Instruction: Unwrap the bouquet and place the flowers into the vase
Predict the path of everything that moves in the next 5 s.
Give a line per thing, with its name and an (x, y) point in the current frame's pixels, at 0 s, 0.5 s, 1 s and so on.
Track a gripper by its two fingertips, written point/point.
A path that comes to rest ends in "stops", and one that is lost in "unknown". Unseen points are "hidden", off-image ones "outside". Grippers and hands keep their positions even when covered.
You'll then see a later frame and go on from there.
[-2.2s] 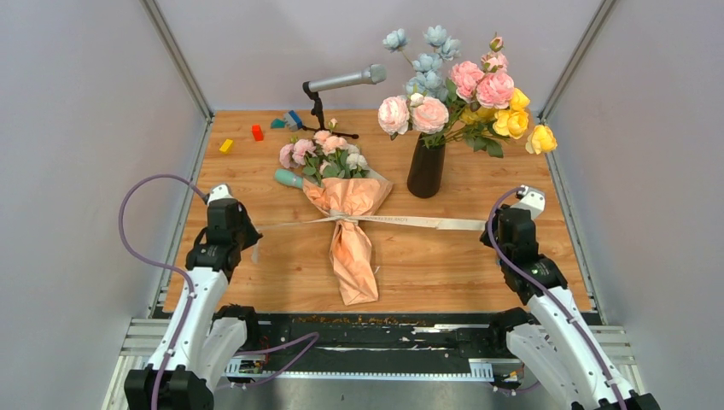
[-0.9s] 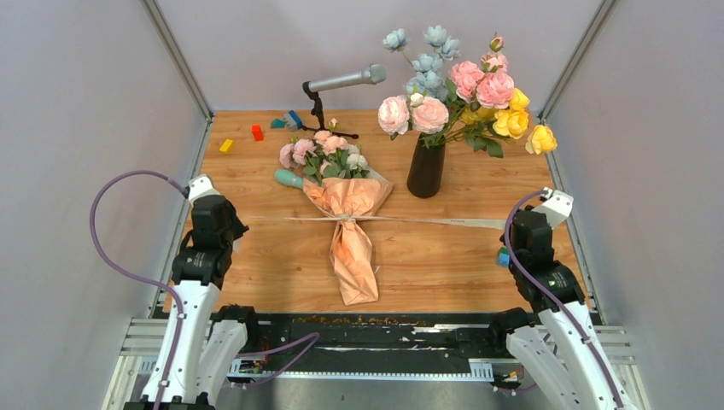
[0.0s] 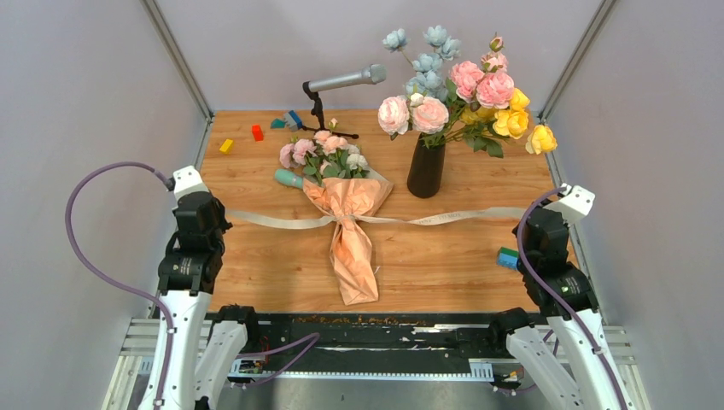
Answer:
cream ribbon: (369, 219) (362, 224) (356, 229) (352, 233) stops
robot's left gripper: (208, 213)/(208, 213) (222, 210)/(256, 202) (268, 216)/(298, 216) (308, 236)/(332, 237) (320, 247)/(339, 244) (326, 243)/(339, 240) (328, 245)/(338, 243) (332, 246)/(332, 246) stops
robot's right gripper: (534, 213)/(535, 214) (507, 198)/(544, 216) (452, 220)/(483, 225) (386, 243)/(407, 233) (353, 223)/(365, 216) (342, 218)/(349, 213) (342, 221)/(348, 216) (346, 218)/(353, 213) (347, 214)/(356, 209) (345, 215)/(352, 211) (348, 217)/(349, 217)

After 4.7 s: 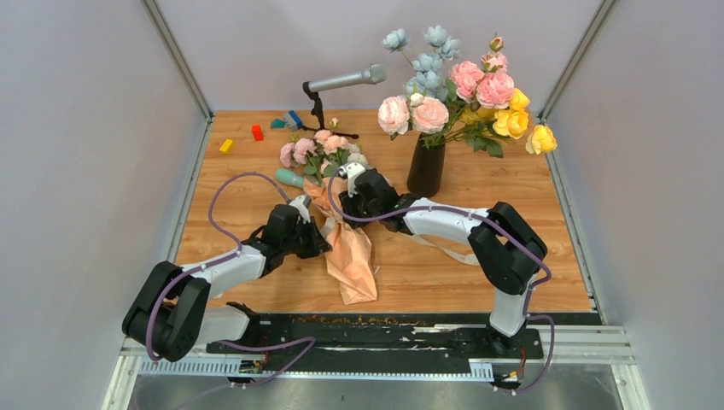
robot's left gripper: (331, 247)/(331, 247) (329, 247)/(329, 247) (327, 248)/(327, 248) (325, 247)/(325, 247) (316, 255)/(316, 255) stops
robot's right gripper: (345, 218)/(351, 214) (349, 217)/(350, 216) (355, 214)/(356, 214) (364, 215)/(365, 215) (380, 211)/(382, 211) (357, 219)/(363, 214) (345, 230)/(351, 223) (343, 229)/(349, 223) (345, 226)/(346, 225) (350, 225)/(350, 224) (359, 217)/(360, 217)

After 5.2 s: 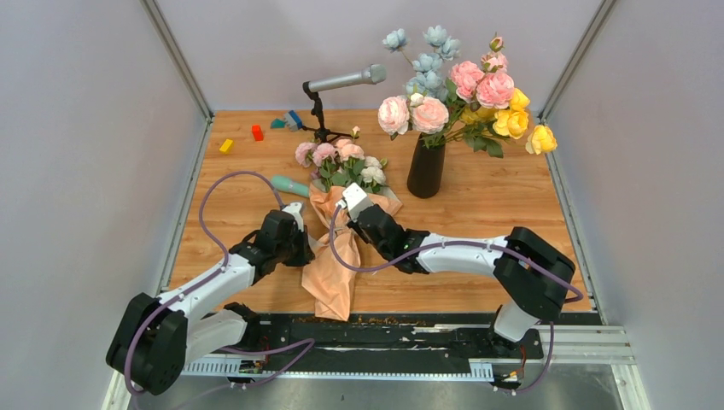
robot's right gripper: (361, 215)/(362, 215) (344, 227)/(351, 220) (347, 230)/(354, 223) (349, 227)/(355, 221) (346, 232)/(352, 226) (351, 226)/(352, 225) (359, 218)/(359, 218) (364, 218)/(364, 218) (367, 221)/(368, 220) (371, 222)/(371, 222) (380, 223)/(381, 222)

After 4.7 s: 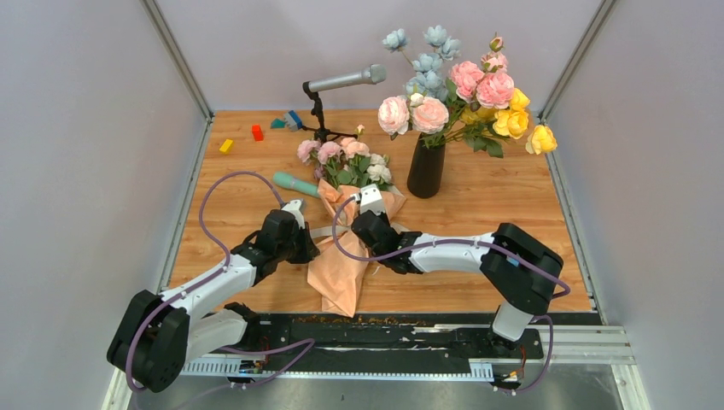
robot's left gripper: (317, 251)/(317, 251) (313, 255)/(313, 255) (310, 258)/(311, 258) (305, 230)/(323, 232) (337, 221)/(354, 221) (350, 229)/(366, 224) (352, 232)/(368, 226) (365, 231)/(368, 229) (364, 227)/(364, 227) (350, 228)/(350, 228) (325, 224)/(325, 224)
robot's right gripper: (372, 222)/(373, 222) (389, 221)/(390, 221) (393, 225)/(394, 224) (384, 229)/(385, 229) (384, 230)/(385, 229) (382, 229)/(384, 228) (381, 228)/(382, 228) (380, 228)/(381, 228) (387, 226)/(388, 226) (398, 224)/(399, 224) (405, 232)/(406, 232)

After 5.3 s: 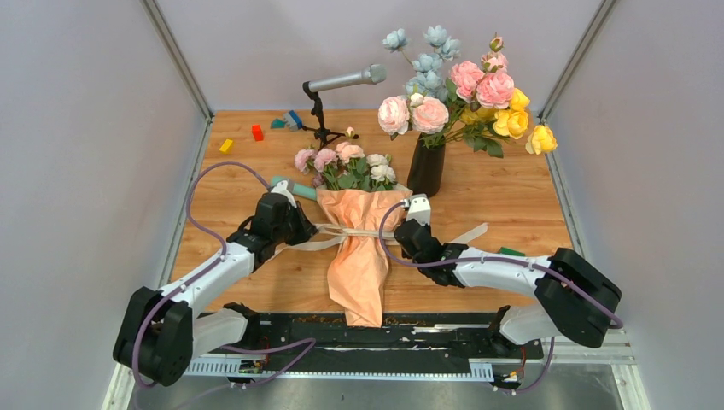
robot's left gripper: (316, 229)/(316, 229) (295, 233)/(311, 229) (315, 224)/(339, 229) (315, 227)/(336, 231) (326, 230)/(339, 231) (332, 236)/(338, 236) (332, 234)/(332, 234) (319, 230)/(319, 230) (295, 229)/(295, 229) (285, 232)/(285, 232) (282, 222)/(299, 219)
robot's right gripper: (407, 236)/(408, 236) (404, 239)/(415, 237) (387, 246)/(412, 232) (366, 242)/(388, 227) (354, 237)/(369, 225) (355, 238)/(361, 232) (359, 231)/(362, 228) (376, 231)/(376, 230) (420, 232)/(420, 232) (438, 237)/(440, 237) (435, 231)/(449, 233)

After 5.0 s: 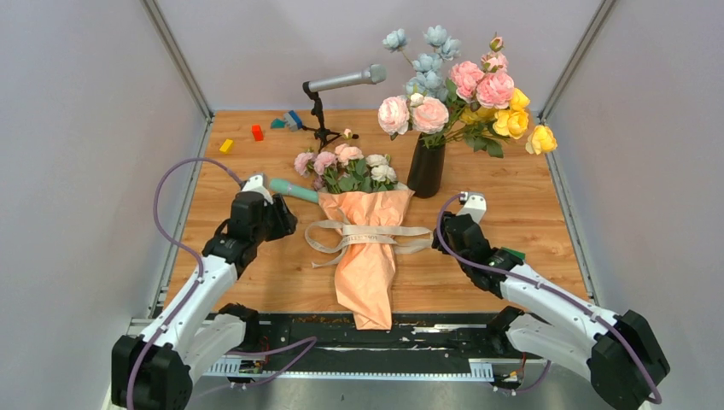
cream ribbon: (365, 238) (365, 238) (365, 238) (365, 238) (366, 238) (366, 238) (366, 237) (364, 236) (354, 234) (336, 234) (331, 234)
robot's left gripper: (281, 223)/(297, 219) (336, 223)/(356, 233) (380, 224)/(397, 241) (387, 234)/(400, 251) (388, 240)/(394, 248) (389, 238)/(393, 243) (393, 232)/(393, 232) (376, 224)/(376, 224) (321, 210)/(321, 210) (295, 221)/(295, 221) (288, 222)/(288, 222)
robot's right gripper: (436, 231)/(449, 233) (437, 232)/(452, 233) (437, 235)/(452, 236) (439, 234)/(454, 235) (439, 235)/(454, 236) (438, 236)/(454, 237) (438, 235)/(454, 236) (435, 236)/(450, 236) (410, 238)/(427, 232) (369, 241)/(388, 221) (342, 244)/(357, 219)

